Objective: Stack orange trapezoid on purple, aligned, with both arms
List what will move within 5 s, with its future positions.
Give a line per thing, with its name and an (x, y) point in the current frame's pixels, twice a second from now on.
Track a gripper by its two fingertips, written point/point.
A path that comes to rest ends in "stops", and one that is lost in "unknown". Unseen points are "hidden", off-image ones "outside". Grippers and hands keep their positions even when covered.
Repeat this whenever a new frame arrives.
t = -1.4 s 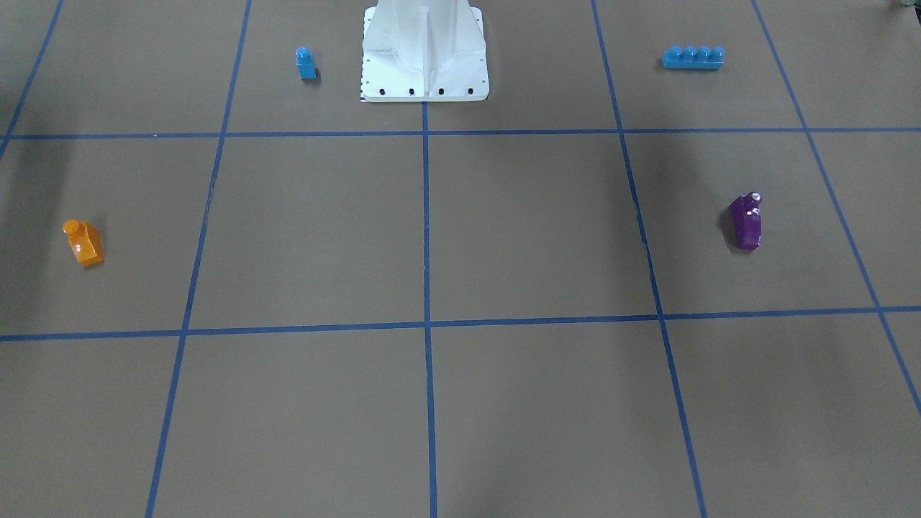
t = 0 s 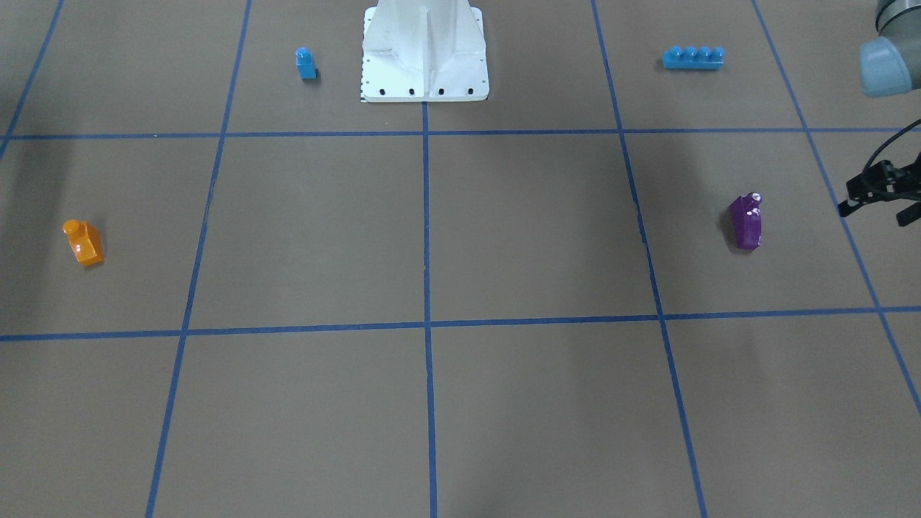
purple trapezoid block: (745, 222) (745, 222) (745, 222) (746, 223) (726, 229) (638, 246) (551, 263) (483, 277) (447, 286) (432, 288) (428, 286)
robot's left gripper: (896, 224)/(841, 214) (820, 218)/(772, 215) (784, 211)/(739, 210) (769, 209)/(726, 207) (749, 209)/(732, 208) (713, 213)/(695, 210) (591, 230)/(570, 225) (483, 258)/(463, 253) (453, 274)/(435, 268) (442, 274)/(425, 268) (441, 273)/(423, 267)

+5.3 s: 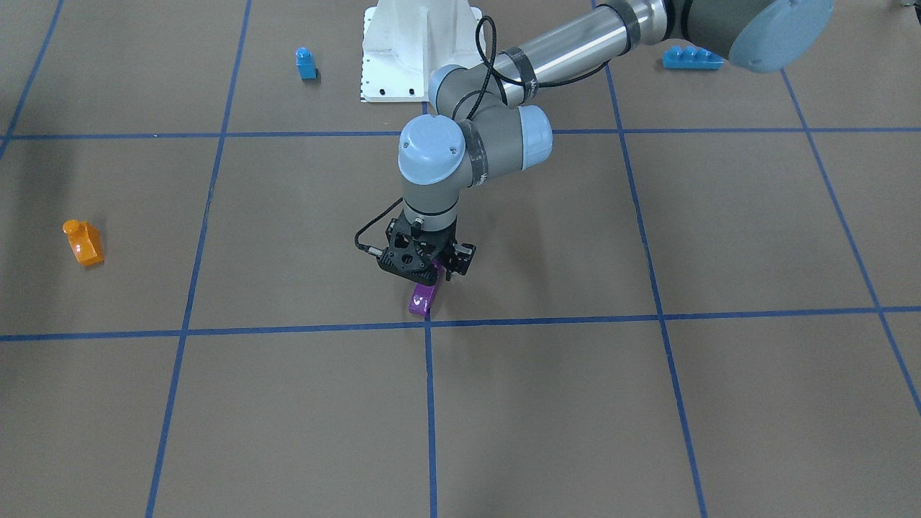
orange trapezoid block: (83, 242) (83, 242) (83, 242) (83, 242) (85, 241) (88, 240) (91, 239) (154, 243) (247, 249) (340, 255) (377, 258)
robot's left gripper: (445, 277)/(412, 265) (465, 292)/(415, 274) (501, 291)/(443, 274) (558, 274)/(497, 255) (573, 274)/(511, 256) (574, 275)/(512, 257) (575, 275)/(512, 257) (618, 285)/(554, 266) (736, 305)/(669, 282) (817, 310)/(748, 285) (833, 310)/(764, 285)
robot's right gripper: outside outside outside (57, 202)/(0, 215) (99, 220)/(46, 234) (108, 234)/(68, 244) (106, 233)/(88, 238) (131, 240)/(113, 244) (230, 251)/(210, 250) (364, 253)/(345, 246) (429, 258)/(411, 249)

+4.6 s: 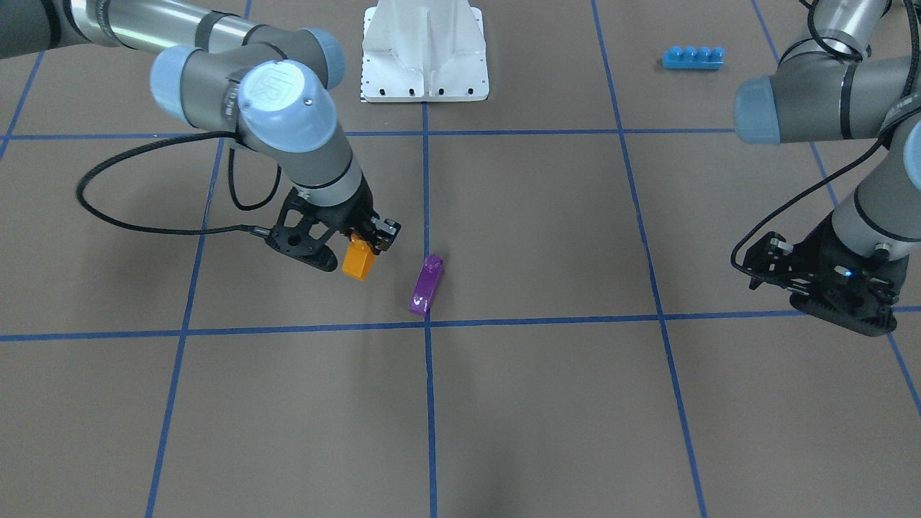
orange trapezoid block: (360, 256) (382, 259) (404, 262) (423, 265) stops
robot's left gripper: (824, 311)/(755, 285) (833, 309)/(765, 284) (835, 308)/(767, 283) (835, 307)/(768, 283) (835, 308)/(768, 284) (833, 308)/(767, 284) (832, 308)/(766, 284) (831, 308)/(765, 284) (832, 309)/(765, 285) (877, 311)/(810, 284) outside
robot's right gripper: (386, 255)/(368, 247) (433, 261)/(415, 252) (442, 264)/(424, 255) (444, 263)/(426, 256) (447, 268)/(429, 261) (445, 267)/(427, 260) (446, 272)/(428, 266) (449, 274)/(430, 268) (473, 270)/(422, 254) (421, 237)/(361, 225) (217, 249)/(150, 245)

